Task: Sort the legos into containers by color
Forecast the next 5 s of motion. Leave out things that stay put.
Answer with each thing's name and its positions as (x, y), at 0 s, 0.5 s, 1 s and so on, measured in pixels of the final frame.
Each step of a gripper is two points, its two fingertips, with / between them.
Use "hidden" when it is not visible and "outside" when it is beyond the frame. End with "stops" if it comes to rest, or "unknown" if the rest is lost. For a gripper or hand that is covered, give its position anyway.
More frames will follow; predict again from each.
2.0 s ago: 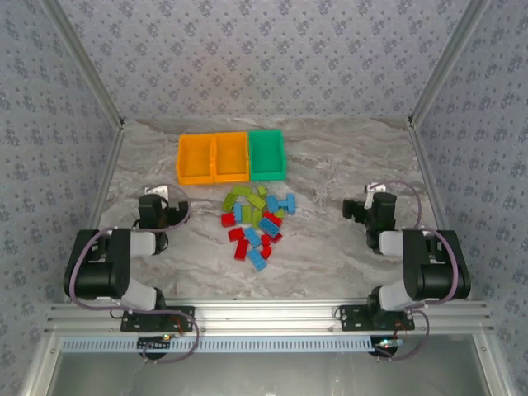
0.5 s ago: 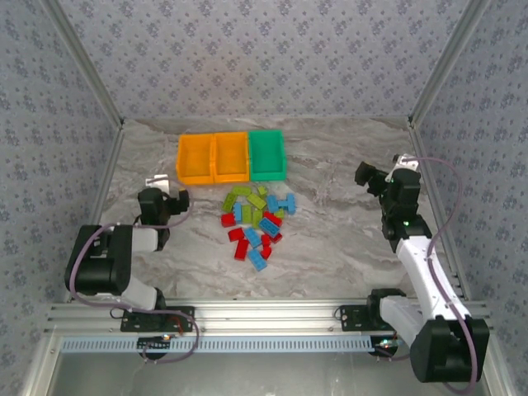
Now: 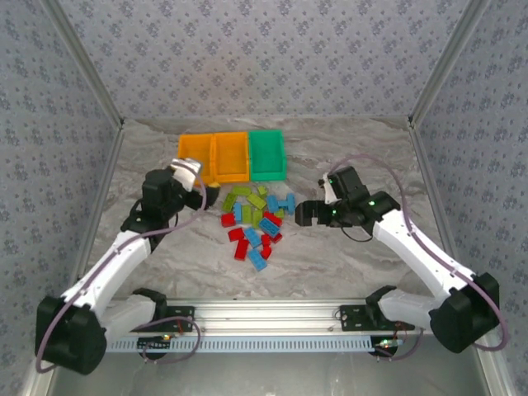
blue lego brick: (269, 227) (269, 227) (269, 227) (269, 227) hidden (266, 160) stops
robot's left gripper: (188, 171)/(215, 183) (222, 218)/(232, 250) (219, 228)/(230, 259) (217, 226)/(228, 257) (205, 211)/(226, 236) (193, 206)/(217, 223) (195, 208)/(217, 202) (212, 226)/(231, 219) (214, 222)/(233, 215) (199, 225)/(217, 219) (200, 217)/(225, 212)
robot's right gripper: (299, 217)/(327, 217) (271, 229)/(293, 224) (261, 229)/(273, 224) (268, 223)/(276, 220) (265, 145)/(273, 144) (261, 146)/(274, 144) (276, 177)/(301, 172) (297, 224)/(327, 221) (296, 222)/(327, 220) (293, 221)/(324, 220) (289, 220)/(319, 218)

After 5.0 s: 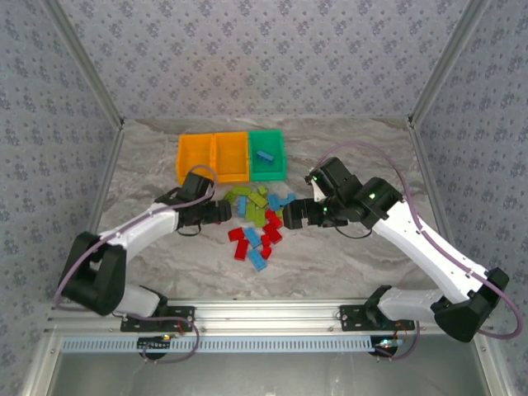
red square lego brick: (219, 217) hidden hidden hidden (197, 164) hidden hidden hidden hidden (191, 164) (191, 164)
green lego brick: (227, 200) (227, 200) (227, 200) (227, 200) (227, 200) (227, 200) (227, 200) hidden hidden (236, 152) (239, 152)
robot's left gripper: (201, 216)/(225, 212) (209, 215)/(224, 215) (205, 190)/(216, 189) (192, 148)/(202, 145) (184, 150)/(202, 145) (214, 190)/(232, 192) (218, 198)/(233, 201) (221, 202)/(229, 204) (227, 149)/(235, 149) (227, 145)/(239, 145) (231, 161)/(244, 167)
robot's right gripper: (289, 220)/(319, 218) (288, 221)/(319, 219) (287, 221)/(318, 219) (291, 219)/(322, 217) (294, 216)/(325, 216) (281, 214)/(312, 214) (295, 218)/(326, 219) (298, 219)/(329, 220) (297, 219)/(328, 221) (308, 220)/(339, 223) (293, 214)/(323, 219)

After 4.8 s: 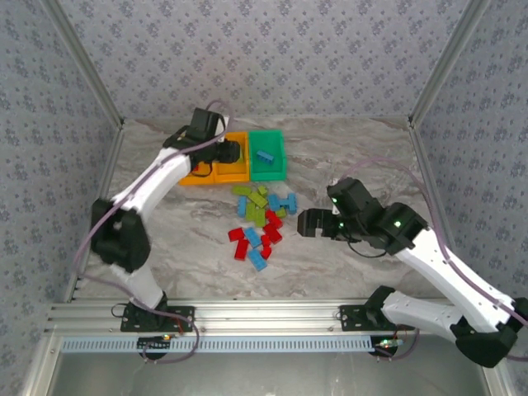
blue lego brick: (292, 203) (292, 203) (292, 204) hidden hidden (264, 165) stops
robot's left gripper: (223, 151)/(236, 152) (227, 211)/(241, 229) (227, 224)/(243, 252) (216, 220)/(234, 248) (209, 215)/(228, 243) (205, 214)/(226, 240) (214, 199)/(239, 206) (237, 201)/(252, 200) (237, 203)/(244, 203) (259, 166)/(264, 166) (265, 138)/(274, 138)
robot's right gripper: (303, 224)/(334, 227) (291, 205)/(312, 207) (289, 206)/(302, 206) (298, 195)/(304, 195) (265, 155)/(271, 154) (262, 154)/(274, 153) (292, 172)/(320, 166) (320, 239)/(349, 234) (326, 240)/(356, 237) (325, 237)/(355, 236) (334, 236)/(364, 237)

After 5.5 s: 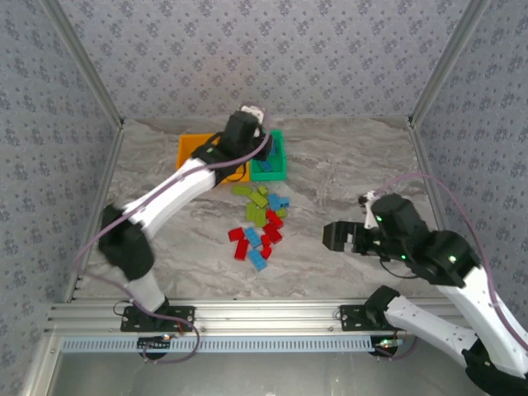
red lego brick: (272, 233) (272, 233) (272, 233) (272, 234) hidden hidden hidden (204, 168) stops
robot's left gripper: (256, 137)/(267, 139) (221, 213)/(232, 231) (223, 219)/(237, 251) (220, 222)/(234, 254) (210, 213)/(229, 242) (126, 189)/(161, 184) (132, 192)/(165, 187) (137, 193)/(170, 189) (181, 201)/(210, 197) (233, 212)/(254, 212) (235, 216)/(251, 216)
robot's right gripper: (325, 233)/(355, 235) (280, 232)/(308, 233) (262, 233)/(288, 235) (268, 232)/(279, 233) (274, 219)/(284, 218) (208, 168)/(217, 166) (193, 149)/(207, 146) (198, 143)/(218, 136) (289, 203)/(320, 194) (325, 243)/(356, 242) (323, 242)/(355, 242)

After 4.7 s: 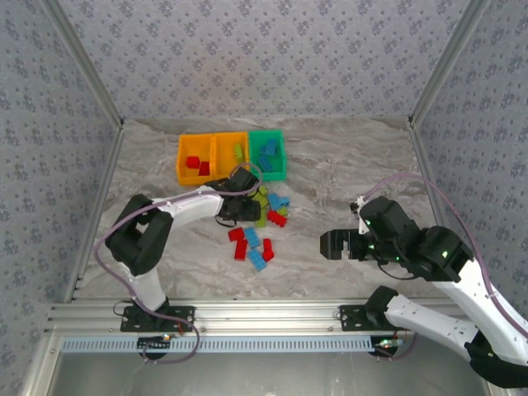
robot's left gripper: (236, 214)/(254, 214) (226, 217)/(241, 216) (228, 214)/(247, 212) (225, 216)/(244, 215) (232, 198)/(255, 200) (242, 191)/(255, 192) (244, 197)/(248, 197) (237, 152)/(241, 152) (226, 143)/(237, 143) (208, 186)/(219, 195) (201, 228)/(220, 256)
robot's right gripper: (323, 243)/(354, 242) (323, 241)/(354, 241) (320, 241)/(352, 241) (318, 239)/(350, 239) (318, 238)/(350, 238) (319, 238)/(351, 239) (318, 238)/(350, 239) (314, 235)/(345, 237) (316, 236)/(347, 238) (272, 232)/(300, 231) (248, 235)/(264, 232)

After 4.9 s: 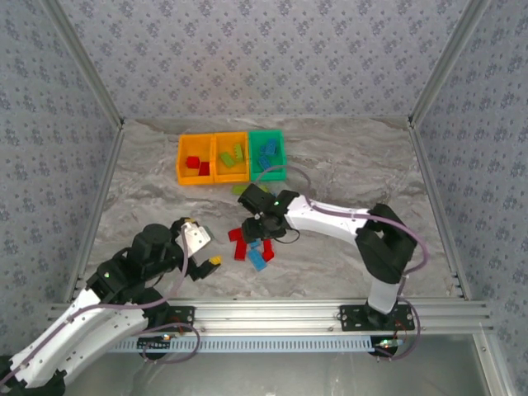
blue lego brick: (252, 237) (252, 237) (250, 238) (258, 223) (258, 200) (258, 178) (257, 164) stops
robot's left gripper: (200, 227)/(219, 255) (201, 225)/(220, 254) (202, 225)/(220, 253) (204, 228)/(221, 258) (204, 227)/(221, 257) (201, 223)/(221, 250) (194, 213)/(223, 216) (215, 231)/(244, 231) (223, 235)/(246, 236) (220, 233)/(234, 233) (192, 169)/(205, 165)
robot's right gripper: (250, 236)/(268, 233) (246, 236)/(260, 233) (246, 234)/(254, 233) (254, 219)/(263, 217) (261, 138)/(270, 138) (259, 143)/(276, 142) (282, 189)/(312, 182) (303, 234)/(334, 228) (302, 231)/(334, 226) (296, 234)/(328, 228) (280, 233)/(311, 224)

